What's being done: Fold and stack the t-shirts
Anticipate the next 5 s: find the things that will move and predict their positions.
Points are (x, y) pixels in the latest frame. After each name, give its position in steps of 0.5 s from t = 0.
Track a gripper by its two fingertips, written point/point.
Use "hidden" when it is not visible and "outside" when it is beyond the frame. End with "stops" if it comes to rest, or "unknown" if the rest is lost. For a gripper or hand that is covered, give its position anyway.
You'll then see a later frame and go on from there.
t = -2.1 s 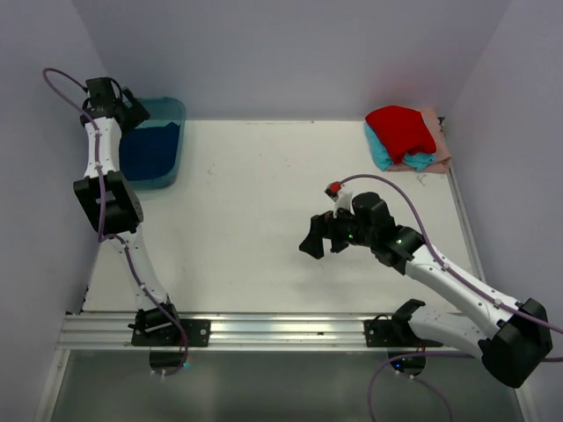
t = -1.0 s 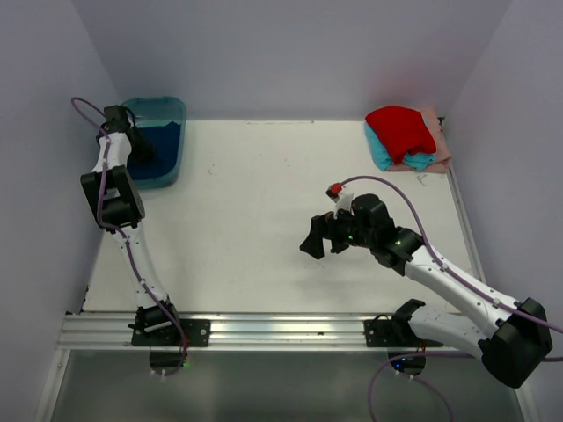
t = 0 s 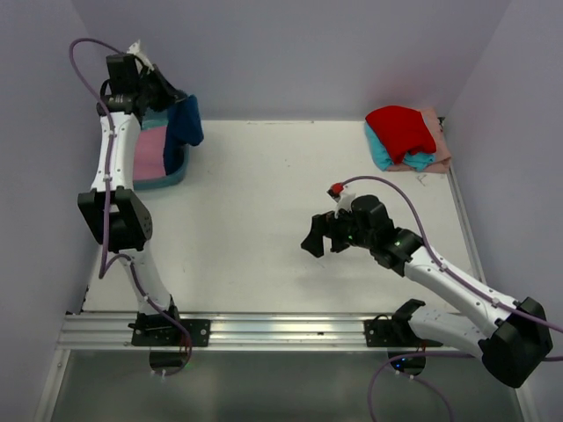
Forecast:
navy blue printed t-shirt: (182, 127) (264, 168) (280, 241) (275, 248) (280, 243) (280, 243) (280, 243) (283, 242) (292, 239) (296, 239) (296, 226)
robot's left gripper: (184, 96)/(184, 96) (252, 110)/(252, 110) (280, 218)/(280, 218) (292, 203)/(292, 203) (298, 194)/(314, 198) (247, 180)/(273, 184) (225, 215)/(252, 216) (224, 249)/(249, 249) (240, 248)/(265, 253) (253, 238)/(255, 238) (229, 208)/(229, 208)
robot's right gripper: (302, 244)/(325, 234) (337, 218)/(367, 217) (355, 217)/(387, 222) (334, 219)/(364, 218) (308, 235)/(333, 225) (279, 262)/(301, 245) (288, 244)/(288, 244) (316, 213)/(317, 213) (329, 215)/(329, 215) (338, 216)/(339, 216) (376, 212)/(376, 212)

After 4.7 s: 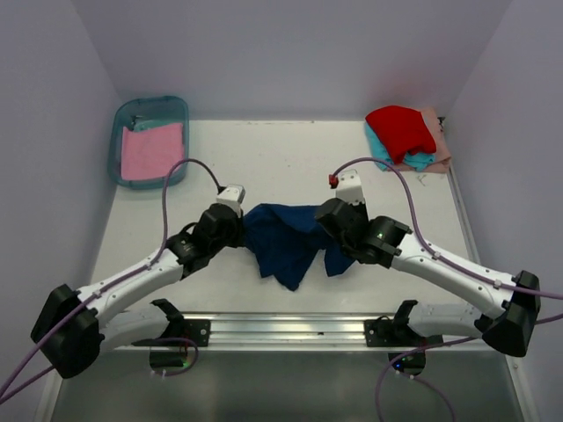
navy blue printed t-shirt: (297, 239) (294, 221) (293, 230) (295, 234) (295, 234) (293, 231) stops
robot's left gripper: (244, 228)/(244, 228) (207, 195)/(207, 195) (193, 195)/(193, 195) (223, 211)/(223, 211) (232, 192)/(232, 192) (212, 191)/(241, 190) (218, 233)/(233, 232) (224, 241)/(234, 240) (229, 235)/(229, 235) (218, 237)/(231, 236) (228, 230)/(229, 230)
robot's right gripper: (353, 215)/(353, 215) (387, 212)/(388, 212) (377, 217)/(377, 217) (361, 216)/(361, 216) (358, 211)/(358, 211) (342, 209)/(374, 211) (346, 204)/(379, 207) (348, 209)/(381, 212) stops

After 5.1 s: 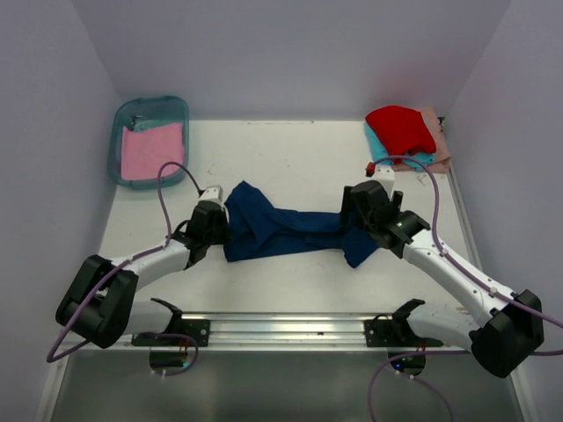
navy blue printed t-shirt: (292, 229) (290, 229) (283, 228) (277, 226) (273, 226) (275, 226) (272, 228) stops
robot's left gripper: (228, 230)/(228, 230) (227, 203)/(227, 203) (217, 186)/(217, 186) (211, 172)/(211, 172) (208, 172)/(208, 172) (201, 174)/(201, 174) (195, 177)/(195, 177) (200, 181)/(200, 181) stops
robot's right gripper: (348, 212)/(381, 215) (351, 220)/(383, 224) (338, 241)/(353, 242) (332, 247)/(333, 247) (329, 244)/(345, 245) (356, 219)/(376, 223) (353, 214)/(369, 217) (308, 247)/(320, 245) (299, 249)/(310, 245) (303, 241)/(312, 238) (308, 247)/(316, 244)

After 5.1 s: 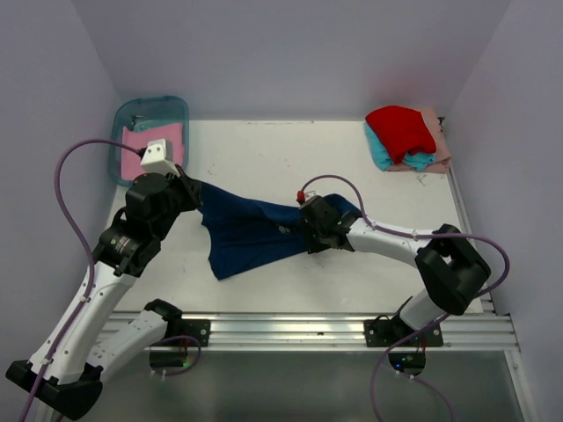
navy blue printed t-shirt: (271, 229) (272, 228) (280, 224) (287, 235) (277, 274) (275, 272) (274, 260) (274, 224) stops
robot's left gripper: (199, 181)/(199, 181) (198, 181)/(198, 181) (179, 172)/(179, 172) (82, 195)/(82, 195) (84, 145)/(84, 145) (193, 170)/(193, 170) (195, 147)/(195, 147) (201, 122)/(201, 122) (178, 116)/(207, 110) (214, 160)/(232, 158) (239, 174)/(239, 174)
robot's right gripper: (308, 247)/(315, 244) (315, 244)/(315, 244) (379, 177)/(379, 177) (505, 192)/(505, 192) (458, 163)/(459, 163) (372, 189)/(373, 189) (369, 178)/(370, 178) (366, 152)/(366, 152) (349, 152)/(376, 157) (367, 162)/(385, 166) (360, 192)/(361, 193)

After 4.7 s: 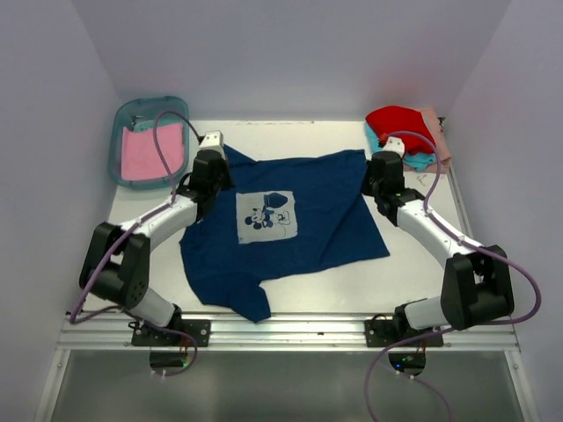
navy blue printed t-shirt: (274, 222) (274, 221) (273, 214) (272, 205) (273, 204) (273, 204) (273, 204) (273, 204) (273, 204) (274, 203) (277, 198)
robot's left gripper: (228, 173)/(228, 173) (242, 177)/(242, 177) (237, 162)/(237, 162) (234, 155)/(234, 155) (240, 163)/(240, 163) (233, 141)/(237, 140) (216, 240)/(227, 237) (215, 259)/(226, 254) (213, 257)/(224, 253) (212, 261)/(223, 256) (214, 266)/(225, 262)
robot's right gripper: (367, 181)/(368, 181) (360, 197)/(360, 197) (362, 204)/(362, 204) (359, 215)/(359, 215) (370, 221)/(370, 221) (372, 221)/(372, 221) (349, 227)/(365, 230) (288, 260)/(298, 258) (254, 286)/(262, 283) (243, 279)/(243, 279) (245, 211)/(245, 211)

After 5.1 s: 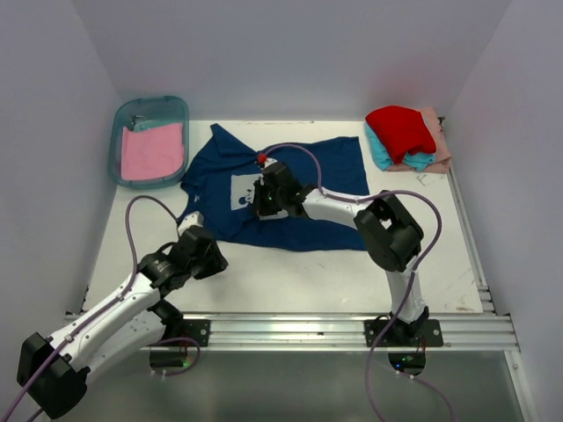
robot's left gripper: (215, 266)/(226, 262) (222, 246)/(234, 242) (228, 233)/(239, 229) (231, 232)/(240, 230) (231, 235)/(236, 234) (235, 236)/(235, 236) (228, 223)/(228, 223) (217, 238)/(217, 238) (213, 240)/(213, 240) (211, 241)/(211, 241) (208, 243)/(208, 243)
robot's right gripper: (251, 212)/(252, 212) (251, 222)/(268, 218) (278, 207)/(298, 201) (317, 220)/(338, 216) (337, 222)/(355, 220) (353, 222)/(370, 223) (376, 242)/(406, 254) (377, 241)/(396, 253) (376, 241)/(386, 248) (378, 246)/(383, 250) (384, 242)/(384, 242)

